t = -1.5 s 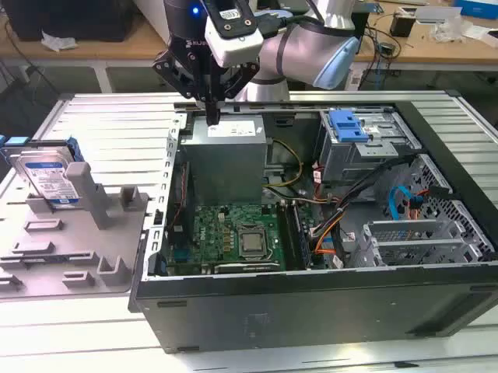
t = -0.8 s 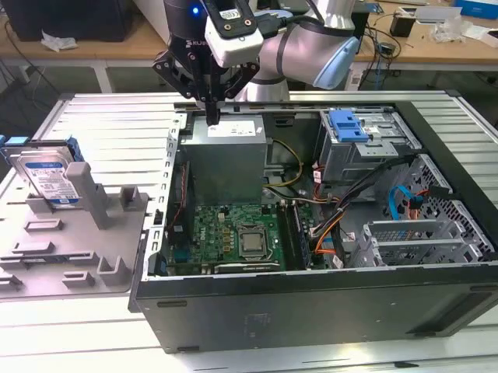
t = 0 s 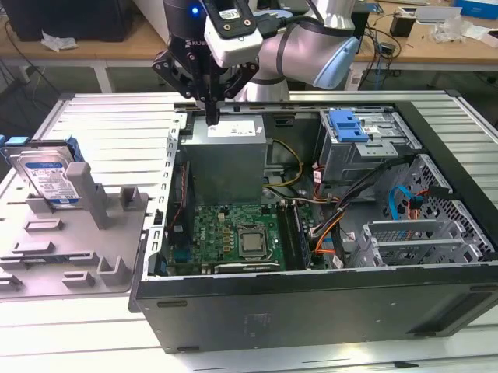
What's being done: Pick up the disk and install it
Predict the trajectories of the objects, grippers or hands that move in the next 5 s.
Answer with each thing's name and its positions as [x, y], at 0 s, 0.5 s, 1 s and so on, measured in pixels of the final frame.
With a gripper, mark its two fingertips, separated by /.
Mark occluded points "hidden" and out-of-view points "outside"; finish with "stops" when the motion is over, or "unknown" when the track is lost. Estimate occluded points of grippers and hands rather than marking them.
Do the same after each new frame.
gripper: [215, 124]/[215, 124] [200, 124]/[200, 124] [186, 123]/[185, 123] [171, 122]/[171, 122] [158, 121]/[157, 121] [144, 120]/[144, 120] [131, 119]/[131, 119] [120, 119]/[119, 119] [111, 119]/[111, 119] [98, 119]/[98, 119] [80, 119]/[79, 119]

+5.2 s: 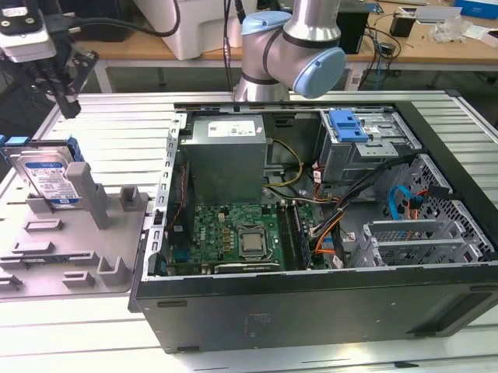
gripper: [72, 119]/[71, 119] [56, 119]/[55, 119] [42, 118]/[42, 118] [28, 117]/[27, 117] [11, 116]/[11, 116] [8, 116]/[7, 116] stops

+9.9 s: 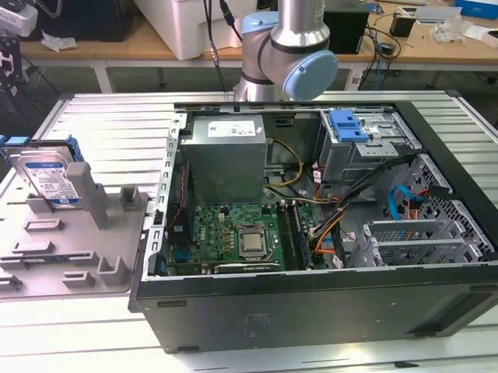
gripper: [13, 117]/outside [11, 119]/outside [10, 120]/outside [10, 120]/outside [9, 121]/outside [9, 121]/outside [11, 121]/[1, 134] [13, 121]/[3, 134] stops

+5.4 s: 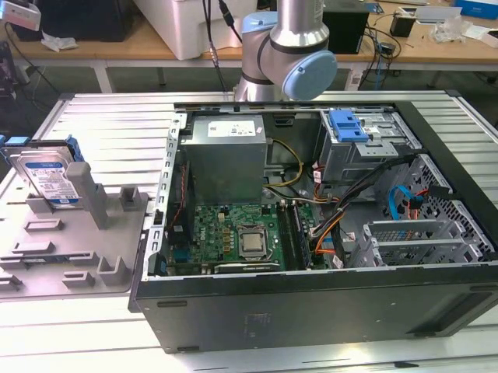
gripper: [15, 123]/[5, 136] [14, 124]/[4, 137] [14, 126]/[4, 139] [14, 128]/[4, 141] [14, 128]/[4, 141] [15, 129]/[5, 142] [15, 130]/[5, 143] [16, 131]/[6, 144] [17, 132]/[7, 145] stops

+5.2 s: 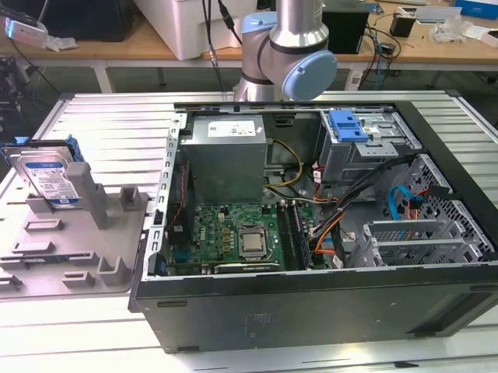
gripper: [19, 135]/[9, 148] [20, 137]/[11, 150] [21, 139]/[12, 152] [22, 140]/[13, 154] [23, 142]/[13, 155] [23, 144]/[14, 157] [24, 146]/[15, 159] [25, 147]/[16, 161] [27, 149]/[18, 162] stops

